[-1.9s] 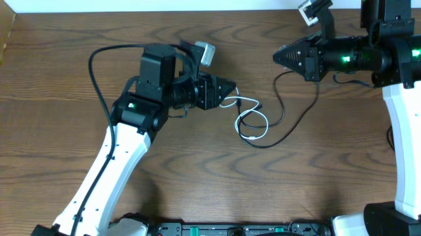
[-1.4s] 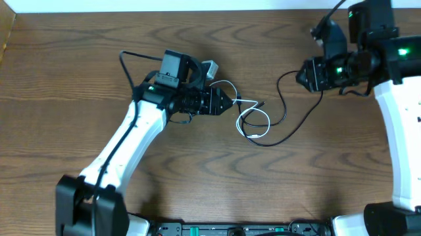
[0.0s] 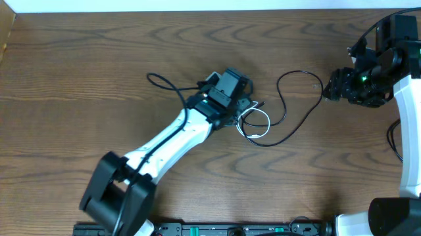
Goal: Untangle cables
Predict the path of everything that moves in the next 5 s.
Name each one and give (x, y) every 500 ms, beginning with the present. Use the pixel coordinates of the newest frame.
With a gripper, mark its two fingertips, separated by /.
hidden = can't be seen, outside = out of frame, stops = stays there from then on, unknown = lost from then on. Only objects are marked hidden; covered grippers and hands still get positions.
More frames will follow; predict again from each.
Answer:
white cable: (245, 114) (225, 108) (205, 101) (188, 95) (217, 98) (224, 96) (222, 94) (222, 93) stops
black cable: (278, 110) (274, 110) (271, 109) stops
robot's left gripper: (238, 108)/(251, 97) (233, 97)/(234, 96) (201, 75)/(202, 75) (165, 68)/(168, 67) (220, 70)/(223, 70) (229, 71)/(232, 72) stops
robot's right gripper: (324, 94)/(347, 98) (324, 94)/(346, 98) (316, 104)/(336, 107) (291, 116)/(308, 119) (251, 121)/(269, 114) (228, 103)/(240, 87) (223, 100)/(228, 81) (222, 100)/(224, 86) (221, 98)/(223, 80) (218, 97)/(219, 80) (213, 95)/(213, 93)

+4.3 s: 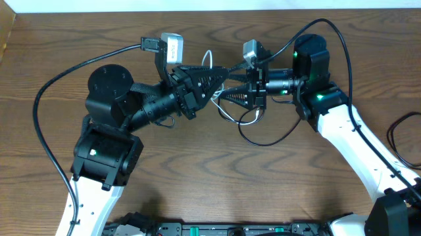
white cable: (222, 92) (219, 92) (218, 94) (236, 82) (271, 70) (322, 60) (369, 70) (395, 100) (395, 110) stops
robot's left gripper: (226, 72)/(229, 74) (227, 71)/(230, 73) (227, 72)/(233, 78) (203, 87)/(222, 91) (180, 92)/(203, 92) (178, 92)/(201, 92) (179, 97)/(202, 96) (180, 106)/(202, 103) stops
robot's right gripper: (221, 94)/(222, 77) (213, 98)/(213, 88) (214, 97)/(214, 97) (229, 84)/(229, 84) (283, 38)/(283, 38) (358, 5)/(358, 5) (406, 48)/(406, 48) outside outside (368, 74)/(389, 89) (307, 98)/(328, 103)

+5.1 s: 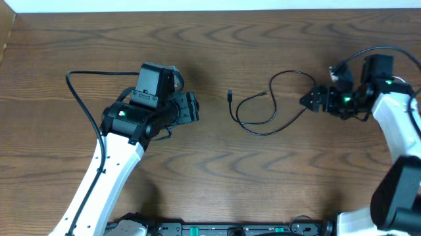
black cable: (272, 104) (270, 103) (258, 97) (247, 92) (243, 91) (243, 91) (243, 91) (239, 94) (275, 96) (359, 100) (390, 109)
robot's right gripper: (301, 101)/(321, 106) (290, 111)/(304, 116) (269, 103)/(279, 106) (258, 109)/(260, 109) (257, 106)/(265, 106) (247, 90)/(259, 86) (246, 95)/(255, 91) (245, 98)/(245, 98) (301, 74)/(301, 74) outside outside

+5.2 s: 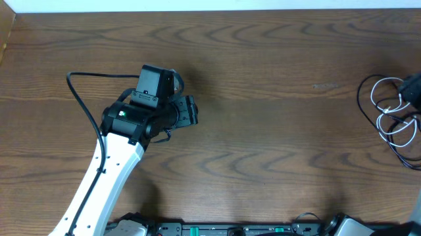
robot's left gripper: (179, 112)/(201, 109) (180, 101)/(202, 99) (160, 122)/(183, 121) (145, 152)/(176, 150) (141, 151)/(178, 151) (113, 169)/(151, 171) (112, 175)/(150, 176) stops
robot's right gripper: (409, 77)/outside (326, 86)/(345, 94) (288, 112)/(321, 110) (292, 138)/(326, 139) (292, 133)/(327, 131) (315, 147)/(356, 144) (317, 166)/(357, 164) (317, 166)/(357, 164) (317, 166)/(358, 164) (337, 160)/(381, 162) (339, 142)/(383, 146)

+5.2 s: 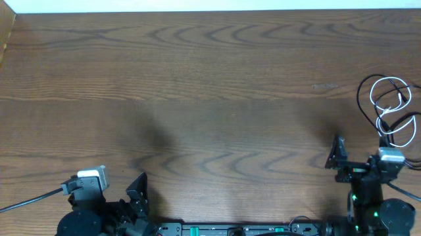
robot's left gripper: (112, 175)/(150, 176) (112, 175)/(150, 176) (112, 175)/(150, 176) (112, 175)/(150, 176) (112, 175)/(150, 176) (112, 175)/(150, 176) (112, 175)/(150, 176) (112, 175)/(150, 176) (108, 176)/(146, 173) (112, 157)/(148, 152) (121, 130)/(157, 131)
robot's right gripper: (336, 133)/(378, 135) (328, 124)/(369, 123) (324, 126)/(362, 126) (318, 131)/(355, 131) stops

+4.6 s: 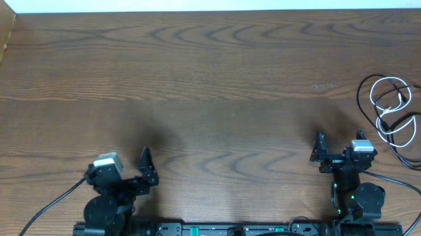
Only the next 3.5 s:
robot's left gripper: (116, 152)/(151, 148) (122, 127)/(158, 129) (133, 129)/(168, 135) stops

